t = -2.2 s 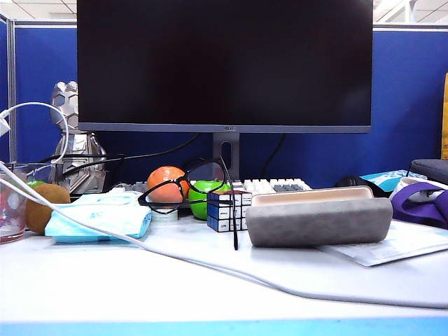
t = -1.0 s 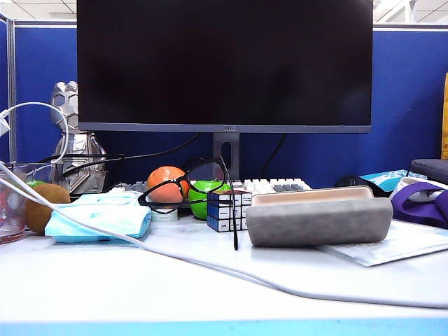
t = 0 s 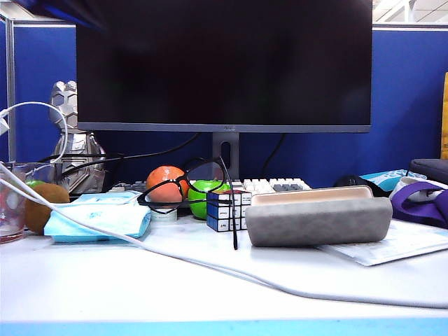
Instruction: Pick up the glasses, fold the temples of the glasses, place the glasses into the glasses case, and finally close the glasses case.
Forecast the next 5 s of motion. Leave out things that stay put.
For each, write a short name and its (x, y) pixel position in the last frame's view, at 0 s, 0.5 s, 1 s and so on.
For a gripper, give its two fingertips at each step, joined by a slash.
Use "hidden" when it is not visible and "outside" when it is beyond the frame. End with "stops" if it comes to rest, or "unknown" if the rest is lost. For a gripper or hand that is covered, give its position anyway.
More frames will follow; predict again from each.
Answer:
black-framed glasses: (190, 190) (190, 190) (190, 190) (191, 190) (193, 188) (200, 159) (221, 73) (235, 14) (237, 2) hidden hidden
robot's left gripper: (110, 32)/(111, 31) (159, 125)/(162, 125) (185, 156)/(194, 163) (182, 171)/(191, 179) (184, 176)/(188, 180) (191, 161)/(193, 162) (228, 60)/(229, 57) outside outside outside outside

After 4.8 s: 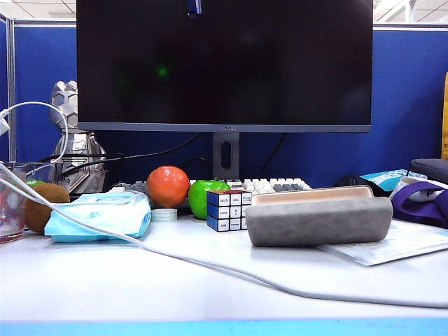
robot's left gripper: outside outside outside outside outside outside outside outside outside outside (250, 60)/(252, 58)
robot's right gripper: outside outside outside outside outside outside outside outside outside outside (354, 38)/(355, 39)

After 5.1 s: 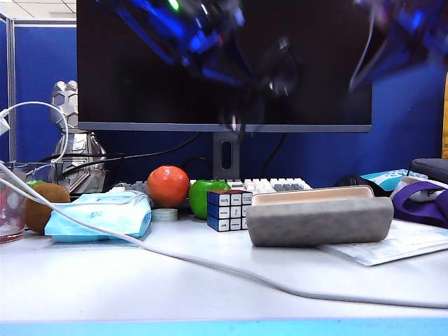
black-framed glasses: (260, 91) (275, 143) (269, 167) (267, 177) (269, 188) (289, 195) (299, 170) (302, 164) (308, 196) (310, 223) (302, 227)
gray glasses case: (318, 218) (316, 216) (311, 212) (308, 215) (307, 222) (310, 223) (310, 222) (310, 222) (311, 223) (312, 228) (307, 226)
robot's left gripper: (257, 81)/(259, 81) (274, 147)/(277, 148) (268, 162)/(270, 163) (264, 169)/(266, 170) (269, 178)/(270, 179) (291, 187)/(293, 189) (296, 120)/(298, 121) (298, 164)/(300, 166) (309, 192)/(311, 194) (310, 213)/(312, 216) (297, 209)/(298, 213)
robot's right gripper: (350, 84)/(351, 84) (344, 156)/(363, 167) (347, 188)/(362, 195) (337, 189)/(351, 199) (330, 162)/(342, 173) (333, 119)/(345, 131) (332, 108)/(344, 119) (331, 99)/(343, 110) (330, 96)/(342, 107) stops

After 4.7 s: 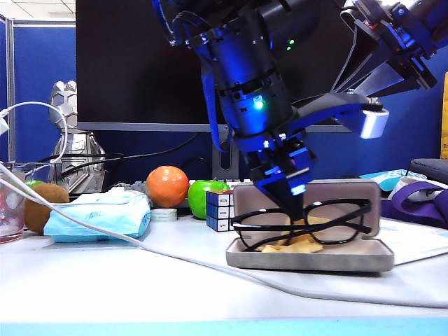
black-framed glasses: (302, 225) (302, 229) (304, 230) (305, 233) (306, 235) (306, 235) (306, 235) (307, 237) (308, 238) (309, 240) (310, 242)
robot's left gripper: (300, 213)/(301, 217) (301, 212)/(302, 215) (299, 219)/(304, 230) (292, 191)/(303, 207) (272, 155)/(275, 158) (231, 181)/(234, 181) (246, 214)/(249, 212) (285, 236)/(287, 236) (305, 251)/(307, 251) (309, 274)/(312, 274) (312, 272)/(315, 272)
robot's right gripper: (330, 93)/(342, 104) (330, 93)/(342, 104) (330, 93)/(342, 104) (330, 93)/(342, 104) (345, 107)/(346, 107) (338, 158)/(339, 159) (319, 164)/(320, 165) (315, 184)/(316, 184) (319, 186)/(319, 187) (310, 184)/(311, 184) (312, 185)/(312, 186)

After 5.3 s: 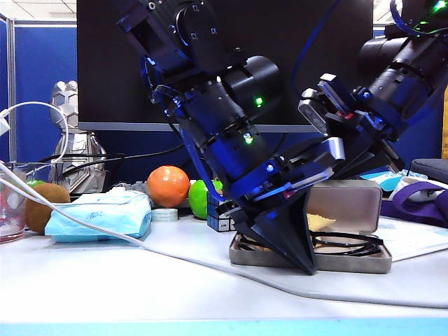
black-framed glasses: (311, 242) (311, 241) (300, 229) (293, 238) (288, 249) (288, 249) (288, 249) (289, 249) (292, 249) (295, 249) (296, 248)
gray glasses case: (311, 227) (311, 226) (302, 220) (304, 229) (309, 238) (309, 238) (309, 238) (310, 238) stops
robot's left gripper: (313, 270)/(315, 270) (314, 266)/(317, 266) (314, 234)/(317, 233) (304, 237)/(307, 237) (290, 222)/(293, 221) (268, 251)/(271, 251) (255, 233)/(258, 232) (220, 239)/(223, 237) (233, 248)/(236, 246) (249, 251)/(251, 248) (245, 258)/(247, 255)
robot's right gripper: (312, 185)/(313, 185) (314, 185)/(314, 186) (313, 180)/(313, 181) (311, 183)/(312, 184) (316, 191)/(317, 192) (314, 189)/(315, 190) (314, 189)/(315, 190) (306, 183)/(306, 184) (302, 181)/(303, 181) stops

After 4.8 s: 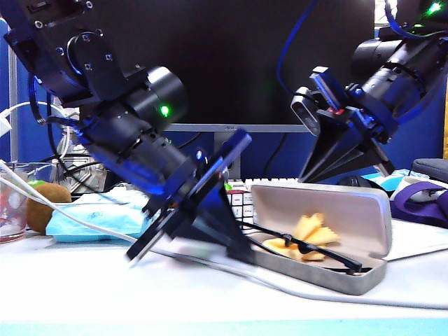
gray glasses case: (314, 238) (311, 239) (312, 238) (311, 238) (314, 250) stops
robot's left gripper: (251, 259)/(253, 256) (245, 263)/(248, 261) (264, 264)/(266, 261) (264, 261)/(266, 258) (269, 249)/(272, 246) (252, 104)/(254, 101) outside outside outside (52, 41)/(53, 39) (57, 76)/(59, 75)
robot's right gripper: (300, 180)/(300, 181) (302, 183)/(303, 184) (303, 183)/(304, 184) (285, 185)/(286, 186) (284, 204)/(285, 205) (284, 68)/(285, 69) outside outside outside outside outside

